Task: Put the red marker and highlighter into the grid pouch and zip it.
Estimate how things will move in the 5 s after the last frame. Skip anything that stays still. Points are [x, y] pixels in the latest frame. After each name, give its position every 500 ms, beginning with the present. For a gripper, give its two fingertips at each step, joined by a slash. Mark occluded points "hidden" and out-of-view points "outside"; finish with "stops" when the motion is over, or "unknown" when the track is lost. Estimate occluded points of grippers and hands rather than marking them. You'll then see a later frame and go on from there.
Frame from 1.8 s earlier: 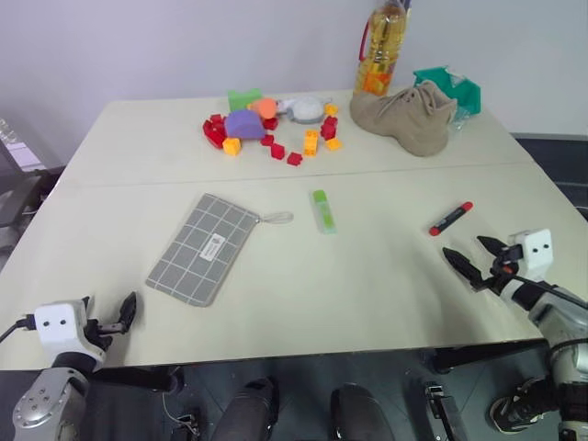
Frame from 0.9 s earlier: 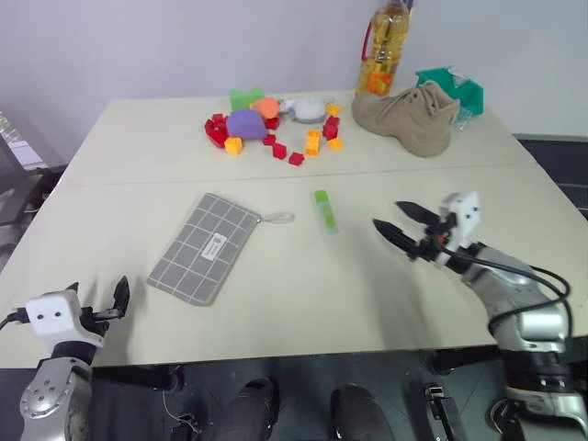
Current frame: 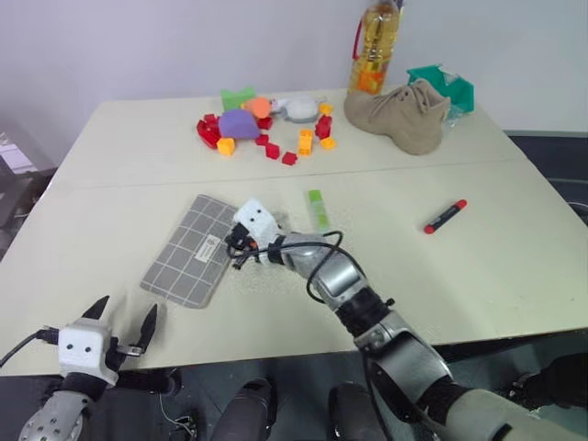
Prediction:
gray grid pouch: [201, 250] [201, 250] [203, 244] [206, 230] [213, 220] [221, 215] [219, 224] [219, 226] [219, 227] [218, 224] [227, 219]
left gripper: [108, 296]/[156, 304] [145, 279]/[180, 306] [167, 265]/[193, 297] [177, 259]/[188, 272] [184, 254]/[188, 256] [193, 246]/[197, 249] [189, 257]/[199, 269] [188, 253]/[201, 277] [202, 238]/[215, 266] [218, 233]/[223, 247] [217, 238]/[220, 245]
right gripper: [225, 241]/[231, 232] [226, 241]/[231, 234] [229, 240]/[233, 234] [223, 231]/[228, 227] [239, 218]/[252, 208] [273, 205]/[300, 185] [258, 218]/[276, 200] [240, 226]/[247, 214] [230, 232]/[230, 222] [233, 217]/[233, 209] [266, 209]/[282, 197]

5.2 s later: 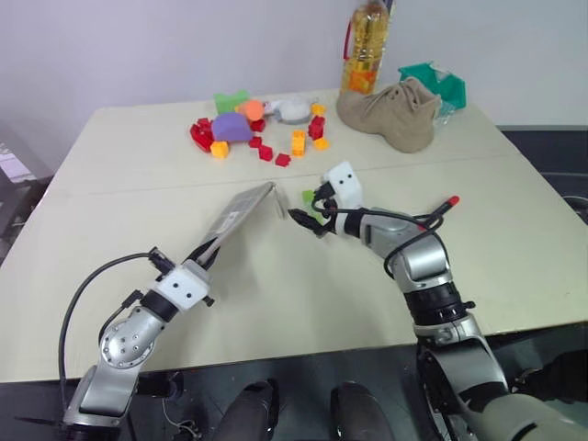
gray grid pouch: [234, 218] [240, 219] [245, 221] [251, 215] [254, 208] [247, 208] [243, 208] [245, 209] [263, 200] [280, 217] [287, 238]
green highlighter: [314, 211] hidden hidden [314, 211] [314, 211] [314, 211] [310, 207] [302, 194] [307, 198] [315, 215] [312, 243]
left gripper: [216, 238]/[220, 246] [225, 240]/[229, 248] [232, 243]/[237, 251] [237, 236]/[242, 243] [237, 227]/[242, 235] [231, 228]/[237, 236] [228, 230]/[234, 237] [230, 234]/[237, 240] [234, 227]/[242, 233] [256, 241]/[260, 249] [276, 252]/[272, 264]
right gripper: [288, 210]/[313, 194] [280, 214]/[297, 202] [274, 217]/[281, 211] [254, 235]/[258, 230] [254, 243]/[259, 234] [288, 232]/[295, 216] [313, 219]/[319, 206] [311, 211]/[322, 198] [315, 214]/[326, 199] [322, 228]/[331, 212] [321, 255]/[324, 225]

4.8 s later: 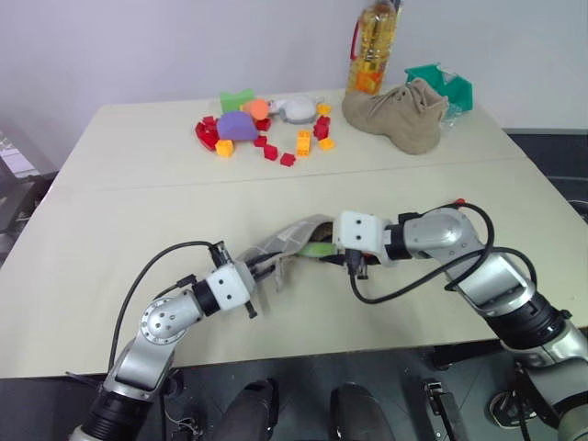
gray grid pouch: [287, 241] [288, 233] [284, 216] [288, 207] [291, 198] [295, 205] [301, 216] [306, 229] [318, 209] [326, 188] [324, 195]
green highlighter: [319, 250] [302, 233] hidden hidden hidden hidden hidden hidden hidden hidden hidden
red and black marker: [441, 215] hidden [448, 217] [412, 199] [376, 181] [352, 205] [340, 218] hidden hidden hidden hidden
left gripper: [281, 253]/[277, 265] [268, 251]/[265, 262] [268, 235]/[270, 244] [265, 226]/[267, 236] [261, 218]/[265, 227] [265, 221]/[267, 231] [277, 233]/[277, 243] [291, 244]/[288, 255] [295, 225]/[296, 236] [295, 203]/[302, 210] [291, 206]/[298, 213]
right gripper: [319, 259]/[320, 239] [323, 249]/[331, 205] [433, 207]/[448, 184] [406, 199]/[417, 183] [379, 191]/[386, 183] [360, 214]/[365, 203] [349, 224]/[351, 213] [324, 239]/[333, 219] [326, 232]/[342, 200] [338, 222]/[352, 194] [363, 198]/[372, 182]

